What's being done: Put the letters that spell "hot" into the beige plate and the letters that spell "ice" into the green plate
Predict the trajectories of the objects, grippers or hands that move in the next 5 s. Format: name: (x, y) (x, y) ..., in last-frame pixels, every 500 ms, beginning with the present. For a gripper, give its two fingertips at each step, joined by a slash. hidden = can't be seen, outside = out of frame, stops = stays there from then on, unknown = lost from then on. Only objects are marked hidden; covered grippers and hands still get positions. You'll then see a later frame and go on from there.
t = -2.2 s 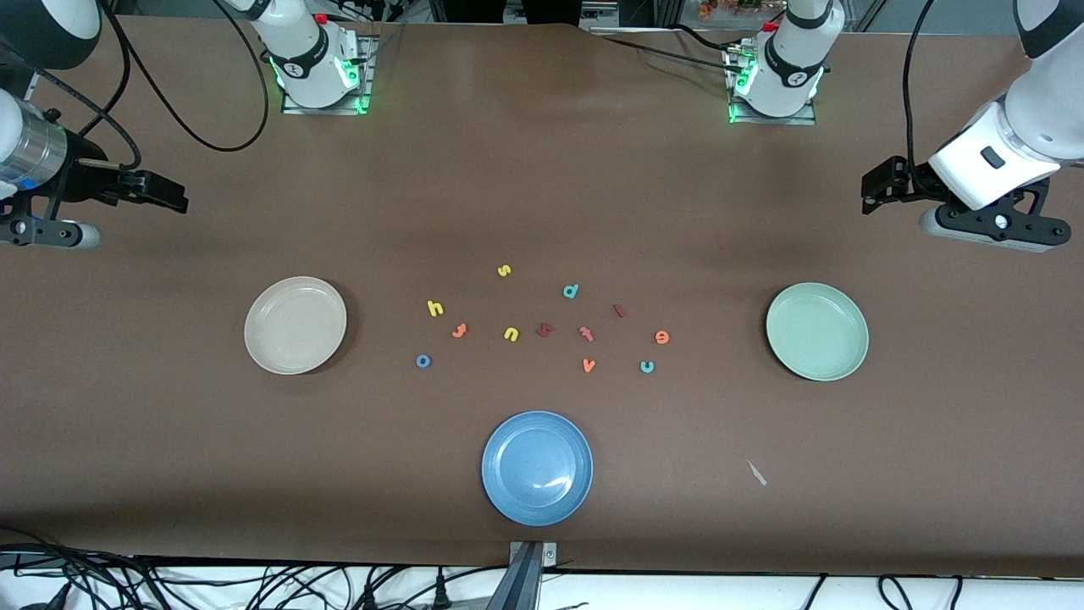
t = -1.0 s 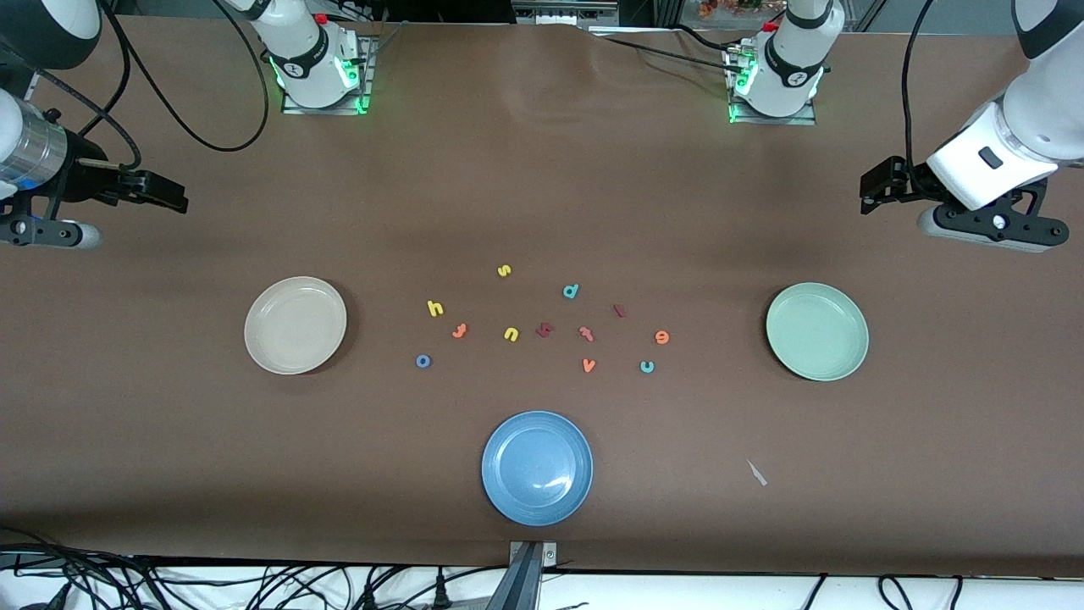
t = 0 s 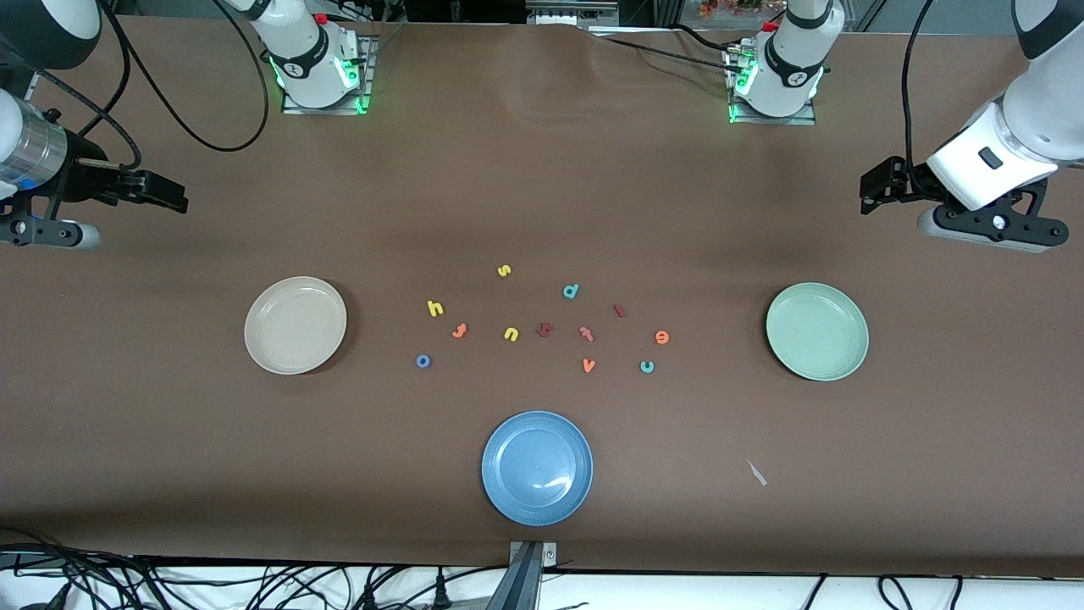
robot's left gripper: (865, 207)/(933, 219) (865, 207)/(933, 219) (864, 207)/(932, 219) (864, 207)/(932, 219) (863, 207)/(930, 219) (863, 207)/(930, 219) (863, 207)/(930, 219) (863, 207)/(930, 219) (863, 207)/(930, 219) (862, 207)/(929, 219) (813, 201)/(878, 219)

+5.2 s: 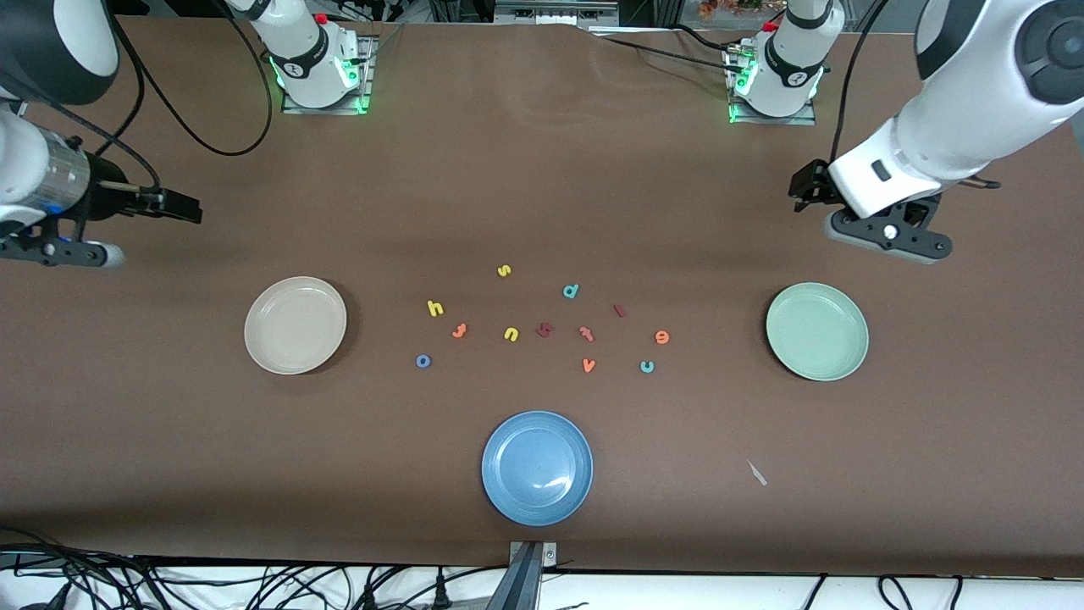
robot's left gripper: (801, 205)/(864, 222) (733, 228)/(791, 235) (647, 268)/(697, 255) (600, 283)/(639, 263) (603, 304)/(634, 288) (607, 309)/(630, 298) (608, 309)/(624, 301) (615, 307)/(618, 306) (623, 315)/(626, 314) (688, 316)/(692, 315) (764, 328)/(767, 328)
robot's right gripper: (137, 210)/(197, 217) (247, 264)/(298, 272) (353, 312)/(398, 326) (394, 308)/(436, 320) (406, 291)/(449, 288) (405, 300)/(447, 287) (415, 309)/(450, 297) (421, 309)/(450, 298) (425, 310)/(447, 301) (430, 312)/(446, 306) (419, 322)/(431, 318)

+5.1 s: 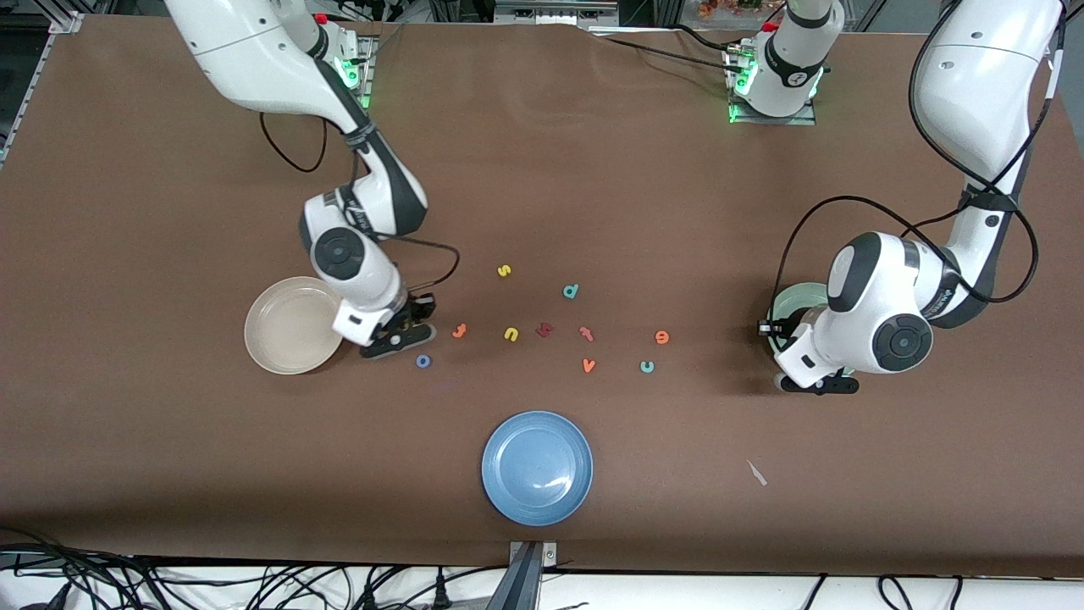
robot's left gripper: (771, 325)/(774, 326) (818, 320)/(821, 321) (804, 317)/(826, 323) (748, 309)/(791, 328) (677, 321)/(717, 345) (650, 331)/(686, 350) (654, 336)/(686, 351) (650, 332)/(680, 346) (657, 336)/(672, 343) (665, 338)/(676, 343) (686, 336)/(698, 341)
robot's right gripper: (403, 328)/(415, 324) (297, 337)/(310, 333) (297, 335)/(329, 333) (347, 334)/(391, 336) (386, 346)/(428, 353) (398, 356)/(439, 362) (407, 355)/(440, 359) (410, 356)/(437, 359) (412, 357)/(433, 359) stops

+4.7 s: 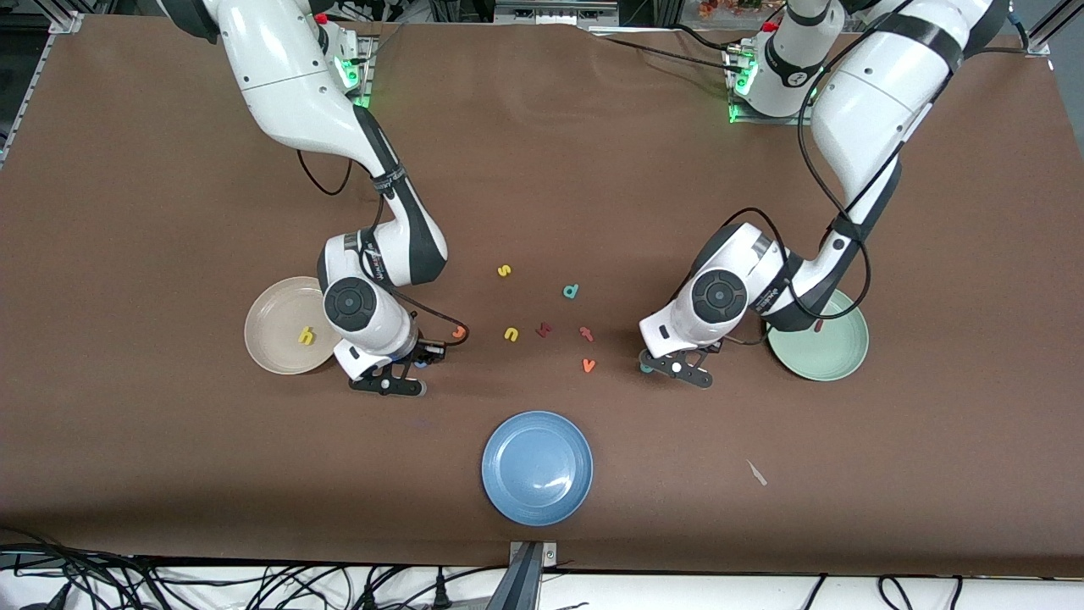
blue letter o: (423, 361) hidden hidden (291, 320) hidden hidden (291, 320) stops
robot's left gripper: (671, 337)/(682, 342) (707, 338)/(719, 344) (755, 338)/(766, 345) (805, 336)/(815, 345) (793, 325)/(803, 333) (789, 320)/(799, 330) (766, 311)/(801, 339) (689, 316)/(734, 330) (634, 338)/(680, 337) (633, 356)/(678, 363) (633, 362)/(670, 368)
robot's right gripper: (415, 358)/(428, 359) (406, 360)/(419, 361) (347, 357)/(362, 357) (278, 327)/(293, 326) (286, 311)/(321, 312) (362, 306)/(404, 321) (422, 324)/(460, 344) (443, 320)/(478, 342) (448, 321)/(477, 339) (449, 326)/(469, 338) (454, 331)/(462, 336)

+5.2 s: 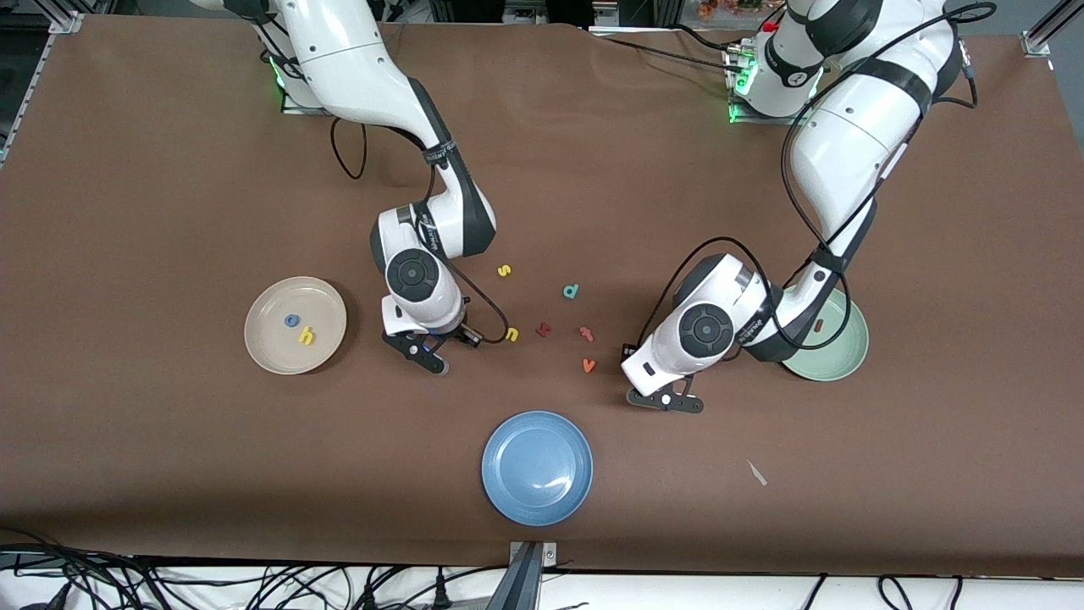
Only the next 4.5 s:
robot's left gripper: (632, 361)/(667, 366) (638, 361)/(662, 365) (645, 364)/(656, 365) (673, 348)/(685, 350) (731, 327)/(743, 330) (780, 312)/(791, 316) (787, 307)/(797, 312) (792, 306)/(802, 311) (786, 302)/(815, 317) (772, 295)/(817, 318)
robot's right gripper: (454, 332)/(462, 336) (441, 332)/(449, 336) (349, 330)/(359, 332) (305, 320)/(314, 321) (295, 321)/(324, 328) (289, 319)/(333, 335) (291, 318)/(335, 334) (236, 317)/(284, 330) (156, 256)/(214, 269) (118, 209)/(180, 223)

